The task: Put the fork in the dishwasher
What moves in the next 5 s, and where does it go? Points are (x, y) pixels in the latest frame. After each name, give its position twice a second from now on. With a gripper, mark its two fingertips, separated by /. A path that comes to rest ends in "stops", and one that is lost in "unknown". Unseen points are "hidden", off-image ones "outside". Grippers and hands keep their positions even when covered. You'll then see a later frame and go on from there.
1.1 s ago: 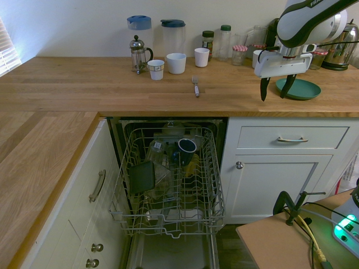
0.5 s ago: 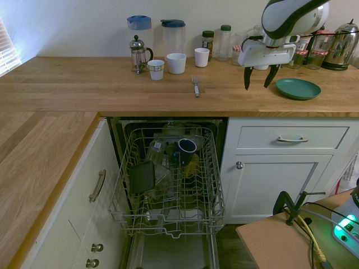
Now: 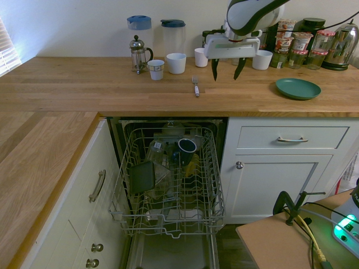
white-handled fork: (196, 86) (196, 86) (196, 86) (196, 86) (196, 86) (196, 86) (197, 86) (199, 83) (200, 75) (205, 83) (193, 109)
robot gripper: (215, 81)/(234, 80) (192, 79)/(211, 78) (189, 83)/(208, 83) (189, 87)/(208, 87) (187, 88)/(206, 88) (190, 89)/(202, 89) (194, 88)/(200, 88) (197, 85)/(201, 85) (197, 76)/(201, 76) (203, 84)/(207, 84) (191, 109)/(195, 109)

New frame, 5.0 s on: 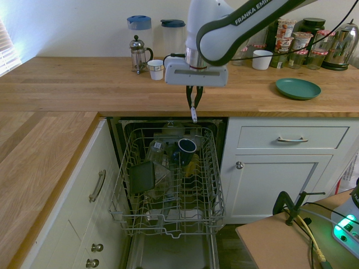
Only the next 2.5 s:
white-handled fork: (193, 109) (191, 145) (195, 168) (193, 180) (191, 187) (193, 189)
robot gripper: (191, 109)/(195, 109) (189, 144)/(194, 144) (192, 167)/(197, 167) (190, 178)/(196, 178) (188, 186)/(194, 185) (190, 188)/(196, 188)

